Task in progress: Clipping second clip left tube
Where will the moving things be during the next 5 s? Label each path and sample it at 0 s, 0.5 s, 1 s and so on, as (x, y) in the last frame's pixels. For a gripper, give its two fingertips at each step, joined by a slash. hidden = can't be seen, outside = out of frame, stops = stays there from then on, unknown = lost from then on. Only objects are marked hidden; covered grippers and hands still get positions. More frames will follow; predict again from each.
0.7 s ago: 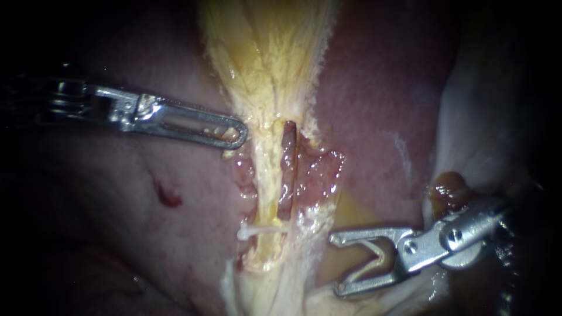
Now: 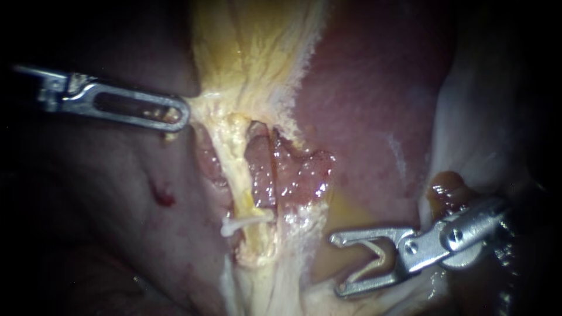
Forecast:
white surgical clip: (366, 262) (363, 260) (351, 255) (326, 233) (307, 210) (300, 206) (293, 205) (281, 212) (266, 218) (254, 225) (244, 233)
white surgical clip: (246, 221) (244, 221) (245, 221) (247, 222) (249, 223) (249, 223) (249, 223) (249, 224) (248, 226) (244, 229) (240, 234)
left gripper: (189, 113)/(186, 118) (187, 114)/(185, 119) (188, 115)/(185, 120) (193, 117)/(190, 122) (196, 118)/(194, 123) (197, 118)/(194, 123) (197, 118)/(194, 123) (199, 118)/(196, 123) (201, 117)/(198, 122) stops
right gripper: (331, 238)/(337, 291) (328, 237)/(334, 290) (316, 231)/(321, 284) (294, 209)/(297, 263) (277, 187)/(276, 241) (271, 185)/(270, 234) (265, 186)/(267, 233) (253, 192)/(257, 241) (237, 198)/(242, 249) (220, 205)/(229, 254) (207, 214)/(219, 262)

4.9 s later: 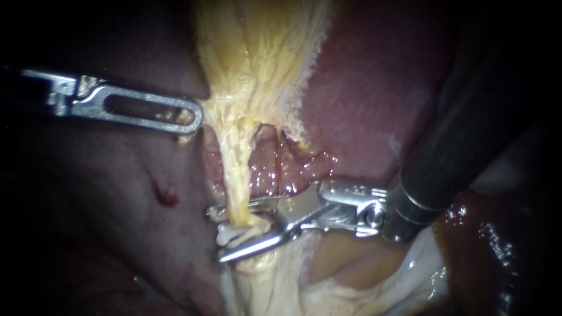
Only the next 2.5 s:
white surgical clip: (244, 230) (242, 244) (241, 253) (240, 255) stops
white surgical clip: (241, 232) (238, 242) (237, 250) (238, 252) stops
right gripper: (207, 211)/(220, 259) (204, 225)/(217, 275) (203, 236)/(215, 284) (202, 242)/(213, 279) (201, 251)/(206, 265) (202, 253)/(205, 262)

